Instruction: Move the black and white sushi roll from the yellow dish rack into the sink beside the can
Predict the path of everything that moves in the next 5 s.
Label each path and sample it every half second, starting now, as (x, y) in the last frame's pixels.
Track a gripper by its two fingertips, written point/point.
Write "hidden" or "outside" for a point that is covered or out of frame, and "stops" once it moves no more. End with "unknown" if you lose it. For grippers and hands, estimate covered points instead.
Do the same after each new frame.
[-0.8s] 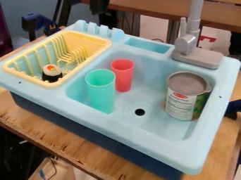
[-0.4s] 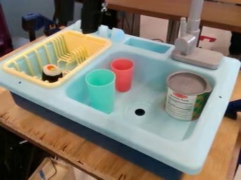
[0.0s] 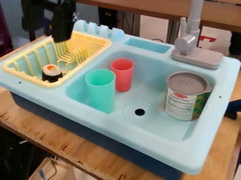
black and white sushi roll: (52, 73) (52, 73) (52, 73) (52, 73) (52, 73) (52, 69) (59, 52) (76, 17) (109, 40) (133, 76) (147, 103)
black robot gripper: (33, 30)/(61, 41) (35, 43)/(60, 54) (31, 54)/(55, 65) (34, 64)/(55, 75) (39, 73)/(59, 80) (41, 72)/(59, 78) (50, 57)/(66, 64) (69, 23)/(85, 32) (98, 46)/(116, 57) (122, 81)/(138, 93) (137, 107)/(151, 120)

